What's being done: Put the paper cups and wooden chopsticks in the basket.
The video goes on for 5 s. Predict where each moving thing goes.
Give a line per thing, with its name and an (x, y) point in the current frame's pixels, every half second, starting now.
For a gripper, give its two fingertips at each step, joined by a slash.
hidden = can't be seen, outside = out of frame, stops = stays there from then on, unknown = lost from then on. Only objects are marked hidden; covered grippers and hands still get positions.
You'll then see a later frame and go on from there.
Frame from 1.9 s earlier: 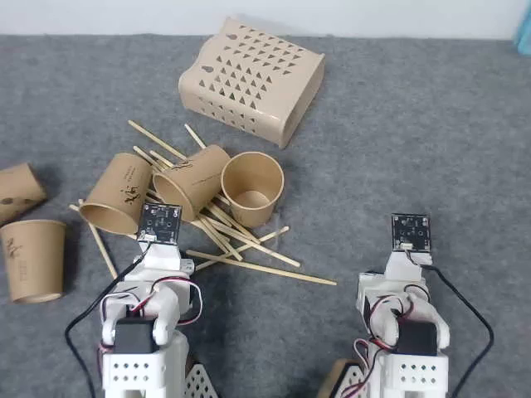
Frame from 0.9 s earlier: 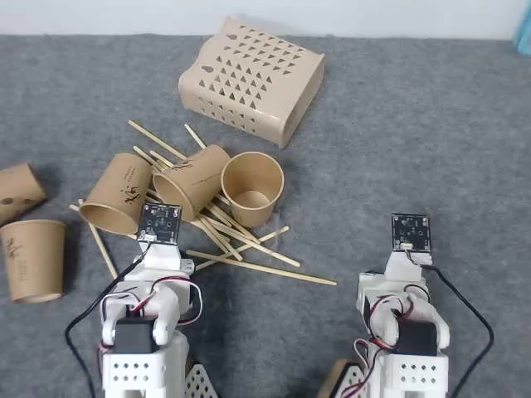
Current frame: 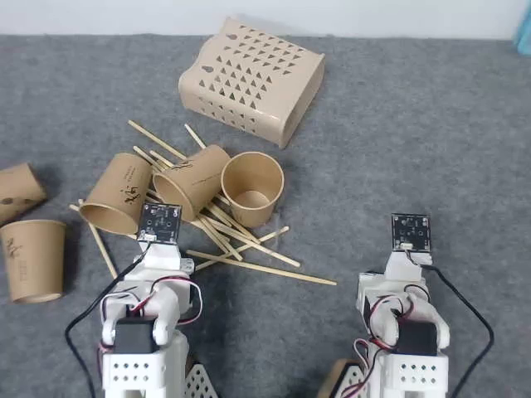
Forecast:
beige perforated plastic basket: (253, 84) (253, 84) (253, 84) (253, 84) (253, 84) (255, 83) (273, 88) (305, 96) (328, 99) (347, 102) (347, 102)
left gripper: (159, 251)/(170, 251) (129, 200)/(151, 197) (93, 149)/(124, 142) (106, 90)/(138, 81) (141, 70)/(173, 65) (162, 78)/(194, 71) (192, 84)/(222, 80) (231, 90)/(257, 91) (262, 93)/(291, 97) (287, 97)/(317, 105) (283, 98)/(307, 114)

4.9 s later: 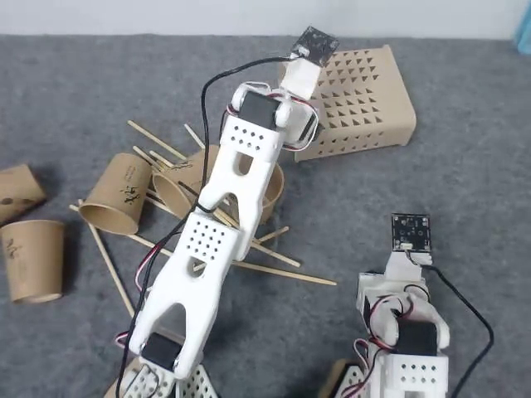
left gripper: (289, 101)/(314, 119) (282, 92)/(307, 104) (282, 102)/(308, 113) (277, 122)/(303, 134) (277, 128)/(304, 139) (285, 112)/(312, 121) (294, 99)/(322, 108) (303, 89)/(332, 98) (221, 78)/(252, 80) (102, 151)/(131, 141) (65, 208)/(92, 194)
right gripper: (377, 272)/(390, 272) (377, 272)/(390, 272) (377, 272)/(390, 272) (377, 272)/(390, 272) (377, 272)/(390, 272) (377, 272)/(390, 272) (377, 272)/(390, 272) (377, 272)/(390, 272) (379, 258)/(394, 259) (379, 222)/(399, 220) (354, 187)/(376, 182)

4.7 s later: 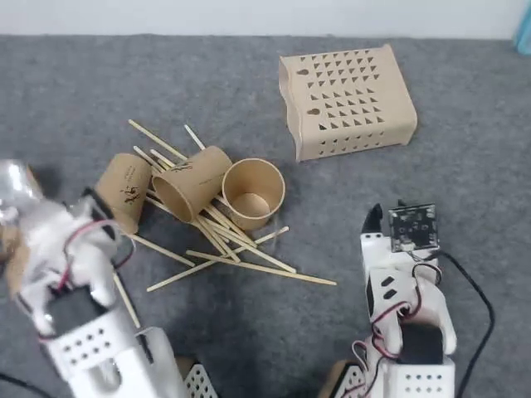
beige perforated plastic basket: (347, 102) (347, 102) (347, 102) (351, 102) (372, 101) (379, 101) stops
left gripper: (60, 203)/(88, 189) (69, 211)/(95, 197) (78, 219)/(103, 206) (86, 225)/(109, 212) (88, 222)/(112, 209) stops
right gripper: (378, 204)/(401, 200) (337, 176)/(359, 170) (297, 147)/(317, 139) (275, 123)/(295, 115) (328, 119)/(349, 115) (409, 121)/(430, 122) (413, 160)/(435, 162) (385, 175)/(408, 173) (383, 161)/(406, 160) (387, 143)/(408, 143) (371, 141)/(393, 143)

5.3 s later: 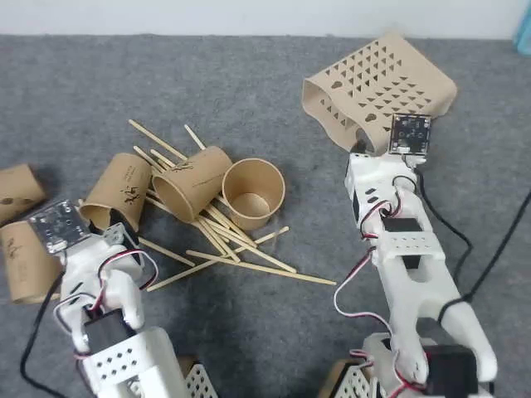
beige perforated plastic basket: (378, 98) (388, 95) (393, 79) (390, 86) (386, 99) (386, 109) (392, 104) (398, 93) (391, 91) (376, 119) (358, 206)
right gripper: (362, 139)/(383, 143) (380, 133)/(394, 136) (411, 109)/(421, 111) (425, 104)/(434, 106) (434, 104)/(443, 106) (431, 114)/(440, 117) (439, 104)/(448, 106) (441, 93)/(451, 94) (436, 95)/(445, 98) (423, 121)/(432, 122) (405, 172)/(414, 170)

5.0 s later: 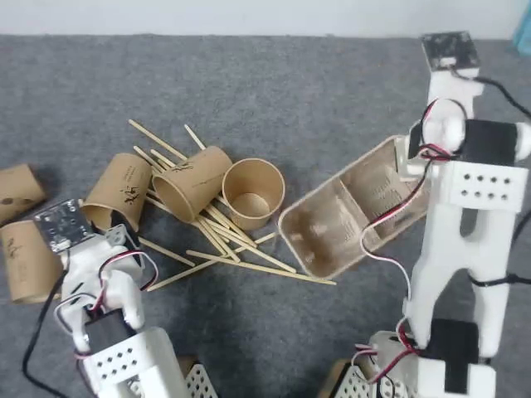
beige perforated plastic basket: (358, 206) (366, 189) (373, 192) (373, 192) (371, 184) (368, 175) (365, 167) (344, 178) (344, 178) (344, 178) (368, 166)
right gripper: (405, 172)/(414, 170) (417, 172)/(431, 172) (438, 137)/(463, 141) (355, 166)/(382, 163) (360, 153)/(381, 150) (365, 141)/(381, 137) (370, 129)/(380, 124) (360, 139)/(375, 135) (369, 137)/(393, 134) (337, 163)/(360, 159) (358, 164)/(372, 163)

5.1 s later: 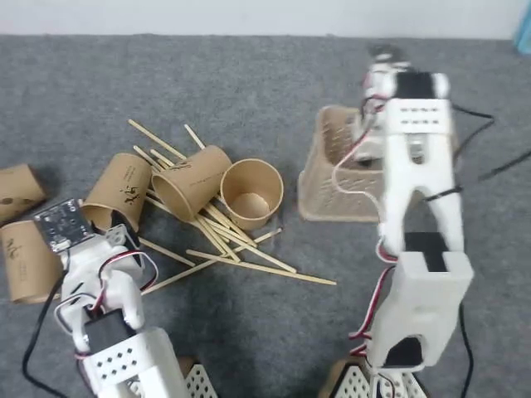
beige perforated plastic basket: (374, 163) (381, 145) stops
brown paper cup: (252, 193) (252, 193) (252, 193) (252, 193) (252, 193) (252, 193) (246, 188) (290, 168) (371, 140) (436, 118) (435, 125)
right gripper: (365, 163)/(377, 163) (371, 144)/(384, 143) (377, 125)/(398, 125) (320, 163)/(344, 157) (277, 184)/(299, 174) (263, 190)/(283, 179) (264, 185)/(277, 177) (313, 168)/(324, 165) (394, 148)/(405, 148) (457, 133)/(468, 136) (451, 138)/(461, 140)

